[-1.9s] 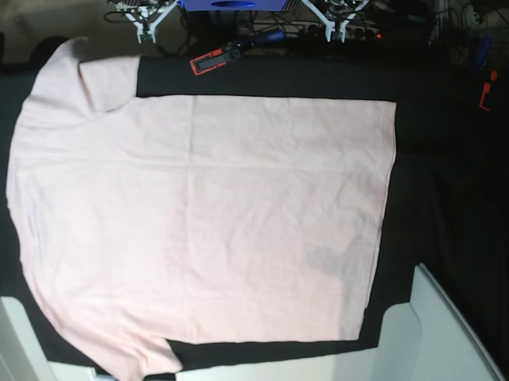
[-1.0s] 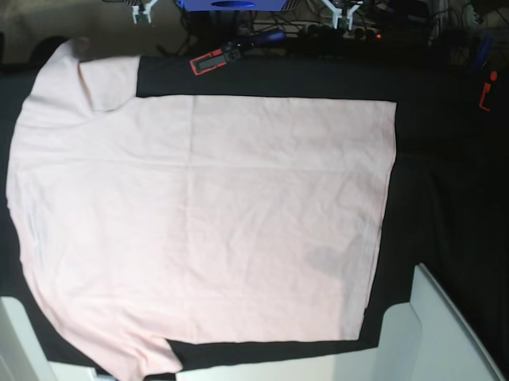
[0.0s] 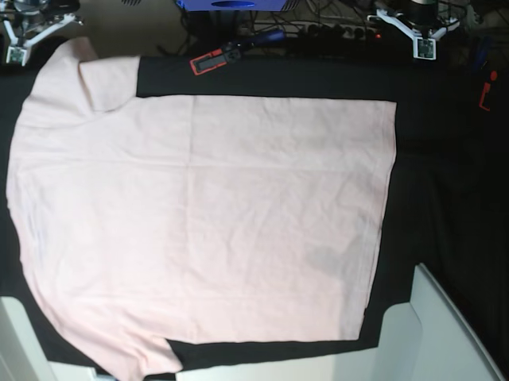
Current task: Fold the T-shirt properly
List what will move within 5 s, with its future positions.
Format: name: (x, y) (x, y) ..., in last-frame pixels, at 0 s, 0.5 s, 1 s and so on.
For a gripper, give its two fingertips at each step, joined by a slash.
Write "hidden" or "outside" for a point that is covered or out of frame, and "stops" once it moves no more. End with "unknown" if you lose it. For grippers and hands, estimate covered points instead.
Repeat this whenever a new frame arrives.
robot's left gripper: (413, 51)/(413, 51) (422, 105)/(421, 105) (429, 112)/(415, 111) (447, 112)/(433, 112) (448, 111)/(433, 111) (433, 97)/(404, 97) (418, 99)/(391, 102) (406, 110)/(379, 116) (377, 115)/(359, 118) (366, 105)/(364, 106) (384, 110)/(383, 110)
robot's right gripper: (42, 25)/(41, 25) (40, 101)/(32, 100) (41, 105)/(15, 94) (35, 104)/(19, 88) (60, 111)/(47, 100) (61, 100)/(61, 100) (62, 100)/(61, 99) (62, 100)/(62, 100) (62, 100)/(62, 100) (62, 96)/(61, 96) (56, 90)/(56, 90)

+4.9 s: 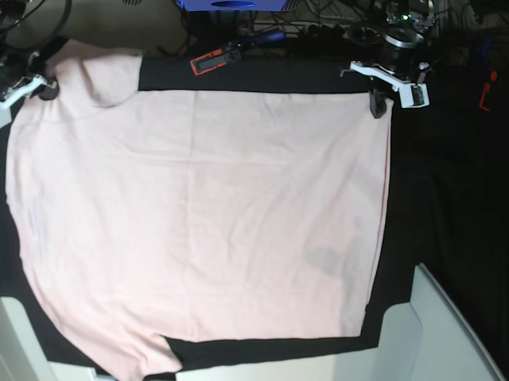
pale pink T-shirt: (191, 209) (196, 204) (192, 211) (191, 213) (191, 208) (192, 208) (192, 215) (190, 220) (189, 222) (191, 220) (194, 215)
robot's left gripper: (374, 109)/(373, 109) (394, 110)/(393, 110) (384, 127)/(383, 127) (382, 154)/(380, 154) (387, 131)/(386, 131) (392, 135)/(391, 135) (411, 151)/(410, 152) (400, 145)/(398, 145) (376, 147)/(375, 148) (382, 136)/(381, 136) (402, 127)/(401, 127)
robot's right gripper: (56, 92)/(56, 92) (45, 103)/(45, 102) (37, 127)/(37, 127) (31, 145)/(30, 144) (33, 106)/(32, 106) (30, 112)/(29, 112) (40, 140)/(40, 139) (28, 156)/(28, 156) (20, 157)/(20, 157) (29, 135)/(28, 135) (21, 117)/(21, 117)

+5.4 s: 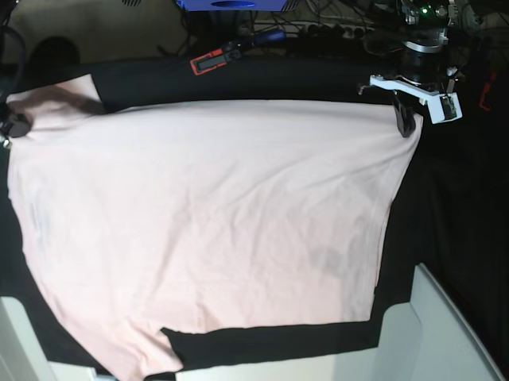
pale pink T-shirt: (196, 212) (193, 218) (190, 224) (189, 229) (188, 235) (188, 239) stops
robot's left gripper: (404, 127)/(403, 127) (401, 154)/(400, 154) (384, 153)/(383, 154) (383, 171)/(382, 171) (379, 186)/(378, 186) (379, 201)/(378, 202) (385, 204)/(384, 205) (387, 206)/(385, 207) (422, 237)/(398, 247) (422, 162)/(422, 162) (418, 141)/(418, 141)
robot's right gripper: (28, 127)/(28, 127) (46, 155)/(46, 155) (43, 169)/(43, 169) (51, 178)/(51, 178) (42, 203)/(42, 203) (50, 206)/(50, 206) (50, 216)/(50, 216) (51, 220)/(46, 216) (21, 229)/(5, 208) (22, 164)/(9, 142) (37, 150)/(25, 130)

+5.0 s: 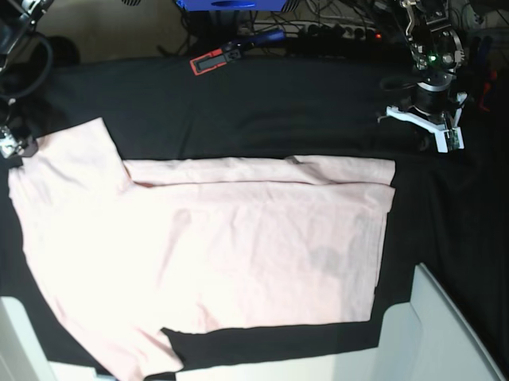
robot's left gripper: (418, 141)/(418, 141) (418, 138)/(417, 138) (417, 134)/(417, 134) (415, 134)/(415, 134) (415, 126)/(415, 126) (416, 126)/(415, 126) (415, 126)/(415, 126) (415, 127)/(415, 127) (417, 125)/(416, 125) stops
robot's right gripper: (37, 150)/(25, 130) (59, 165)/(49, 153) (57, 154)/(56, 153) (58, 197)/(56, 195) (81, 223)/(80, 221) (100, 249)/(99, 248) (105, 275)/(85, 257) (81, 215)/(64, 196) (102, 201)/(87, 181) (106, 213)/(93, 194) (103, 210)/(103, 209)

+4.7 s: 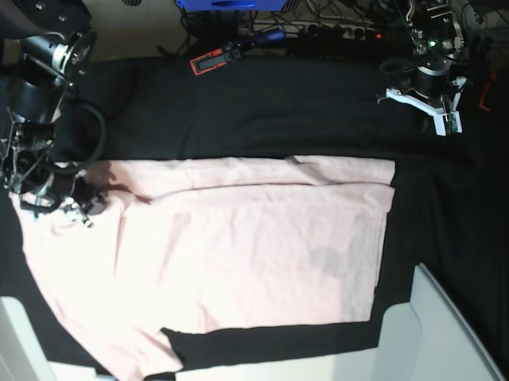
robot's left gripper: (417, 122)/(417, 122) (417, 122)/(417, 122) (417, 122)/(417, 122) (418, 122)/(418, 122) (422, 124)/(408, 126) (414, 127)/(388, 134) (414, 123)/(387, 130) (416, 123)/(390, 130) (416, 120)/(389, 127) (413, 141)/(390, 153) (406, 167)/(386, 181)
robot's right gripper: (104, 208)/(98, 200) (103, 230)/(103, 229) (131, 250)/(131, 249) (132, 273)/(128, 269) (120, 266)/(104, 256) (59, 201)/(44, 190) (39, 169)/(29, 143) (26, 185)/(21, 160) (46, 196)/(41, 181) (42, 188)/(42, 187) (43, 187)/(42, 186)

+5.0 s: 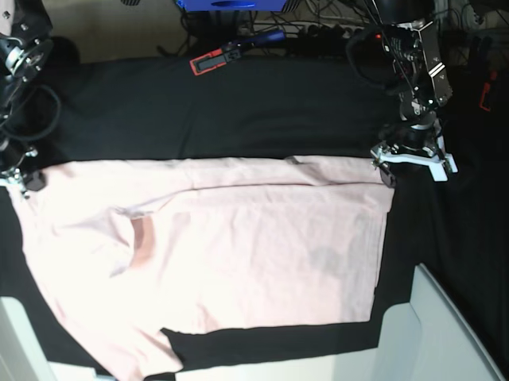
pale pink T-shirt: (190, 246) (190, 246) (190, 246) (191, 243) (190, 233) (189, 207) (190, 191) (194, 184) (199, 178) stops
robot's left gripper: (406, 167)/(386, 181) (397, 163)/(378, 177) (385, 163)/(373, 172) (381, 159)/(379, 160) (387, 153)/(386, 154) (392, 126)/(391, 127) (394, 103)/(393, 104) (407, 91)/(406, 91) (406, 88)/(404, 88) (426, 72)/(410, 82) (408, 99)/(389, 109)
robot's right gripper: (43, 187)/(42, 186) (43, 187)/(43, 186) (44, 186)/(44, 185) (45, 181)/(45, 180) (36, 169)/(36, 168) (22, 135)/(22, 134) (24, 114)/(24, 114) (28, 105)/(28, 104) (32, 106)/(30, 102) (29, 111)/(23, 90) (1, 104)/outside

